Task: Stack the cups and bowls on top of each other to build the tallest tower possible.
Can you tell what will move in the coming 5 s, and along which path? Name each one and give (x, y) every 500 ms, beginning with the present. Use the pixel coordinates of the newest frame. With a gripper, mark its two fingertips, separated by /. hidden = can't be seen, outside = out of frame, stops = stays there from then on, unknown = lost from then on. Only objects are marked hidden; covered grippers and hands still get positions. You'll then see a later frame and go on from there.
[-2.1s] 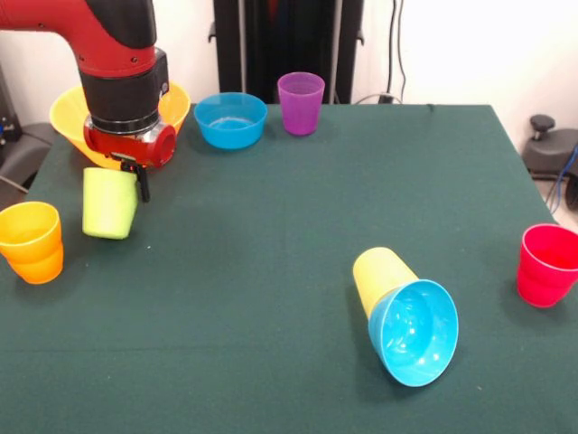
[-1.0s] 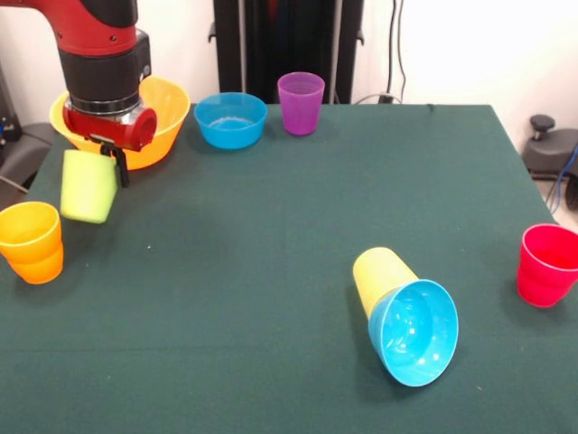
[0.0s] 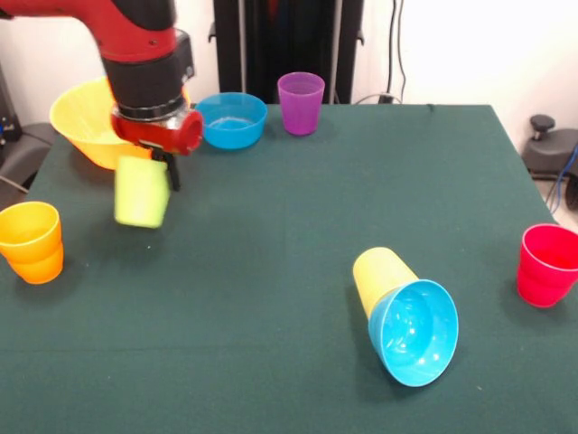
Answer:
light green cup: (142, 191) (210, 210) (238, 220) (242, 228) (254, 241) (274, 243) (285, 227) (294, 207) (302, 204) (303, 216) (303, 218)
gripper: (170, 191)/(170, 191) (243, 208)/(243, 208) (267, 217)/(267, 217) (272, 233)/(272, 233) (281, 244)/(281, 244) (309, 247)/(309, 247) (311, 241)/(311, 241) (324, 206)/(324, 206) (327, 215)/(327, 215) (325, 237)/(325, 237) (325, 239)/(325, 239)

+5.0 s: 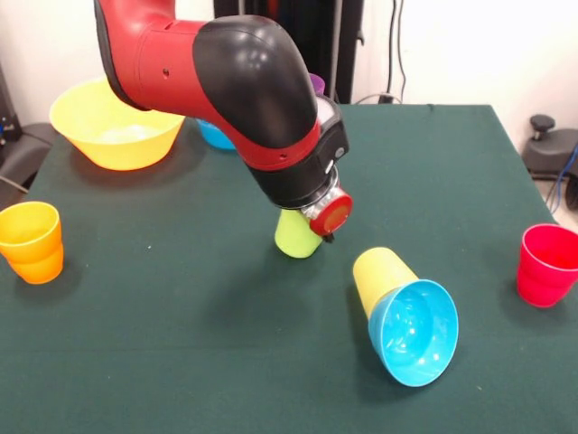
light green cup: (303, 218) (300, 219) (288, 224) stops
gripper: (325, 239)/(325, 239) (324, 239)/(324, 239) (322, 245)/(303, 227) (301, 246)/(282, 226) (300, 247)/(281, 227) (298, 233)/(277, 212) (288, 208)/(265, 187) (292, 212)/(268, 191) (315, 256)/(288, 235) (331, 280)/(304, 259) (343, 294)/(316, 273)

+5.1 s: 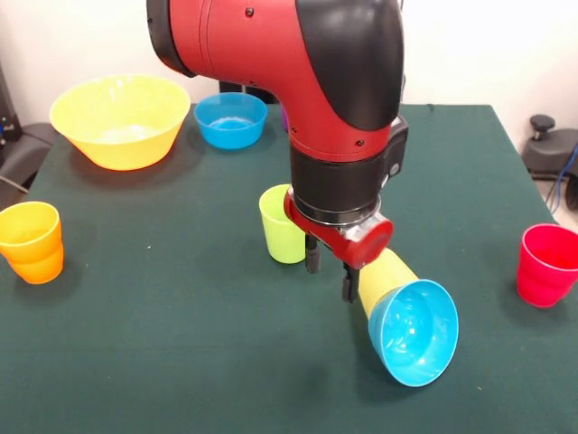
glossy blue bowl: (414, 333) (414, 333) (414, 333) (414, 333) (414, 333) (414, 333) (417, 332) (429, 328) (433, 325) stops
pale yellow cup: (387, 287) (387, 287) (387, 287) (387, 287) (387, 287) (387, 287) (389, 287) (394, 288) (399, 286) stops
gripper: (343, 297)/(317, 275) (349, 307)/(323, 283) (357, 305)/(331, 282) (388, 302)/(360, 279) (401, 305)/(375, 280) (398, 326)/(371, 300) (405, 342)/(378, 316) (430, 340)/(401, 314) (434, 310)/(406, 284) (423, 306)/(396, 279) (416, 305)/(388, 278)

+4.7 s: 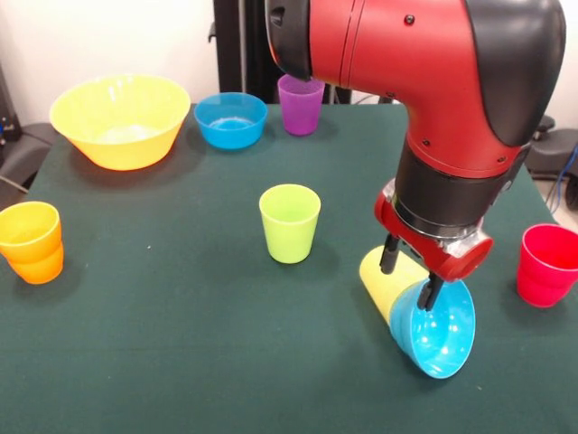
glossy blue bowl: (433, 325) (433, 326) (433, 327) (433, 329) (435, 328) (444, 326) (459, 314) (450, 279) (401, 238) (366, 220) (368, 207)
pale yellow cup: (398, 286) (398, 286) (398, 287) (396, 288) (443, 282) (475, 280) stops
gripper: (419, 305)/(391, 278) (415, 305)/(388, 278) (414, 306)/(387, 279) (410, 309)/(384, 282) (402, 298)/(400, 296) (407, 298)/(407, 298) (426, 298)/(426, 298) (418, 253)/(418, 253) (354, 212)/(354, 212) (323, 201)/(323, 201) (336, 195)/(336, 195)

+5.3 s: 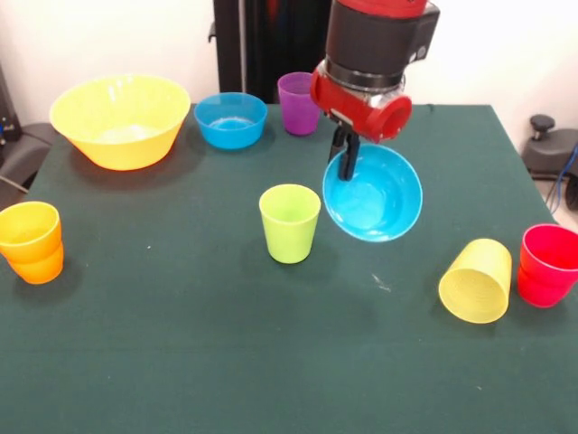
glossy blue bowl: (372, 193) (365, 158) (340, 149) (335, 149) (344, 155) (342, 161) (313, 161) (312, 162) (332, 167) (333, 169) (326, 170)
gripper: (339, 177)/(339, 177) (336, 144)/(336, 144) (297, 135)/(297, 135) (292, 137)/(292, 137) (309, 143)/(309, 143) (307, 150)/(307, 150) (275, 150)/(275, 150) (271, 149)/(271, 149) (295, 156)/(295, 156) (295, 158)/(295, 158) (286, 157)/(286, 157)

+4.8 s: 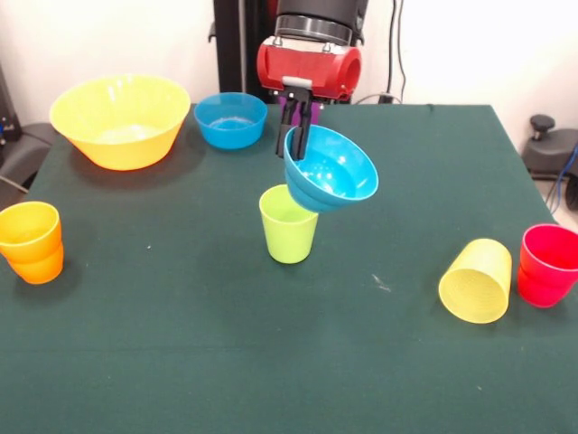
glossy blue bowl: (330, 169) (321, 172) (322, 183) (313, 182) (292, 172) (295, 173) (300, 177) (305, 182) (306, 183) (305, 178) (292, 184)
gripper: (291, 158)/(291, 158) (283, 160)/(283, 160) (286, 173)/(286, 173) (277, 172)/(277, 172) (257, 162)/(257, 162) (259, 163)/(259, 163) (267, 168)/(267, 168) (273, 174)/(273, 174) (275, 177)/(275, 177) (272, 172)/(272, 172) (267, 160)/(256, 158)

